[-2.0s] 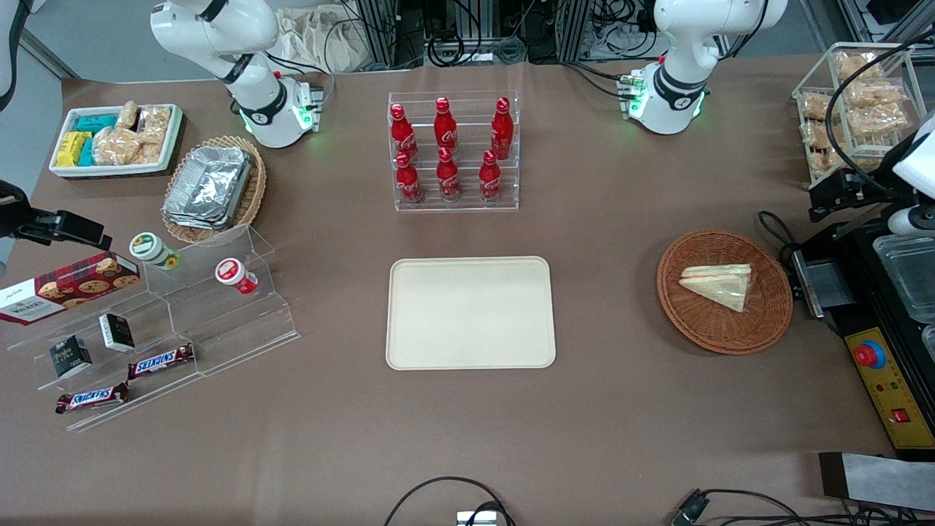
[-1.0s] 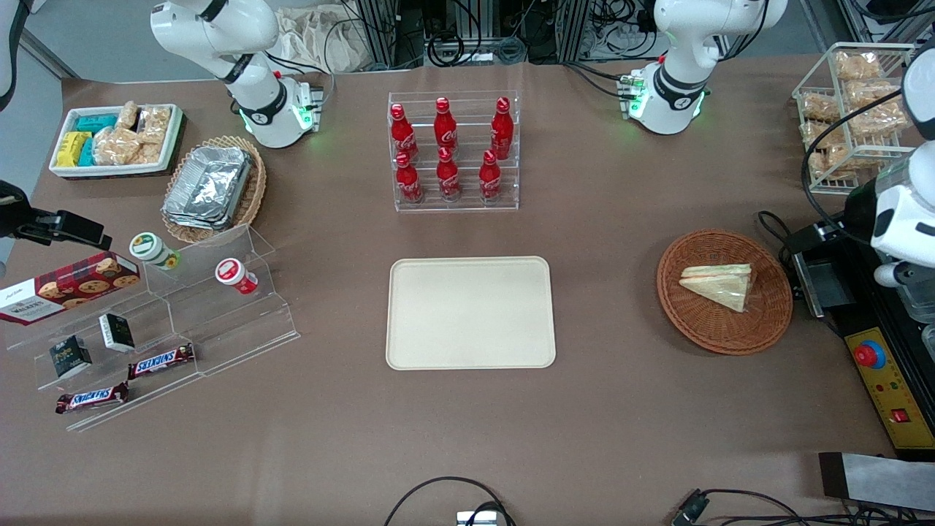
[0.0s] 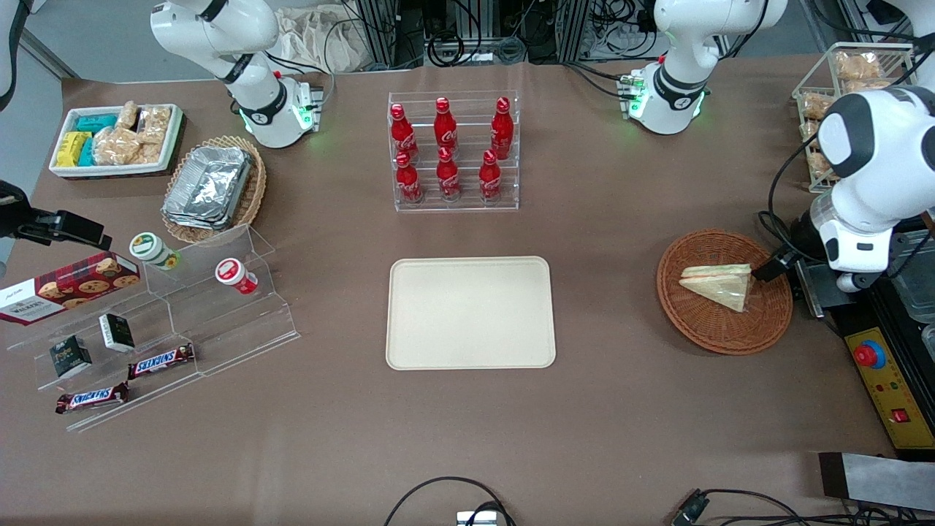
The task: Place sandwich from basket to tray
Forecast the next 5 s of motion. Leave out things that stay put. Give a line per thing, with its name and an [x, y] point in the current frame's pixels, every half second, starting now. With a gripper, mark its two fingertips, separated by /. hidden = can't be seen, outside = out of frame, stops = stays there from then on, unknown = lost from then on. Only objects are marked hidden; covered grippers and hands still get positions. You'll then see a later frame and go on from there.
wrapped triangular sandwich: [720, 285] [720, 285] [720, 285] [720, 285] [719, 286] [718, 286] [723, 278] [729, 262] [713, 257] [673, 256] [634, 262]
gripper: [757, 274]/[785, 245] [744, 282]/[764, 250] [729, 288]/[746, 258] [723, 292]/[739, 263] [721, 293]/[736, 267] [724, 286]/[729, 278] [729, 279]/[734, 272] [739, 257]/[747, 251] [715, 252]/[725, 249] [673, 247]/[687, 245] [627, 247]/[642, 246]

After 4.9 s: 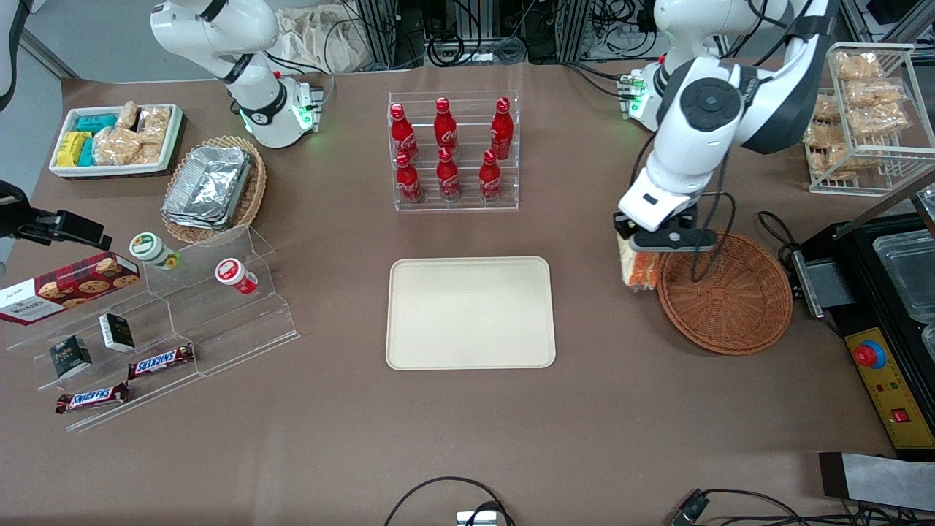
wrapped triangular sandwich: [638, 260] [598, 273] [557, 286] [530, 293] [517, 297] stops
gripper: [633, 246]/[648, 246] [588, 258]/[603, 259] [548, 276]/[562, 277] [524, 283]/[538, 284] [513, 292]/[526, 293] [508, 291]/[526, 293] [500, 290]/[535, 294] [508, 300]/[544, 303] [524, 311]/[562, 312] [540, 320]/[581, 318] [571, 334]/[616, 326]

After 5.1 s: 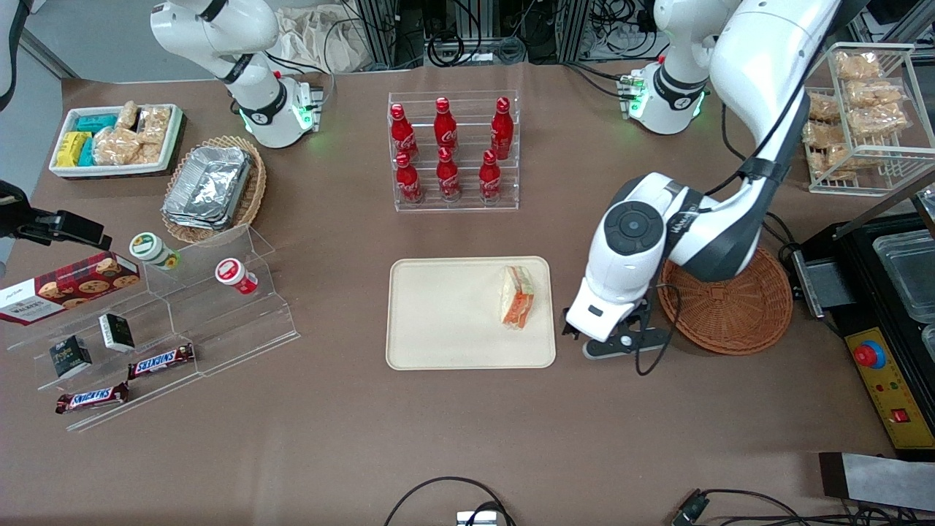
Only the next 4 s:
gripper: [579, 335]/[625, 327] [612, 339]/[658, 326] [647, 328]/[696, 315] [685, 302]/[735, 291] [744, 272]/[798, 264] [794, 241]/[853, 234] [820, 207]/[884, 200] [827, 193]/[894, 186] [828, 192]/[895, 186]

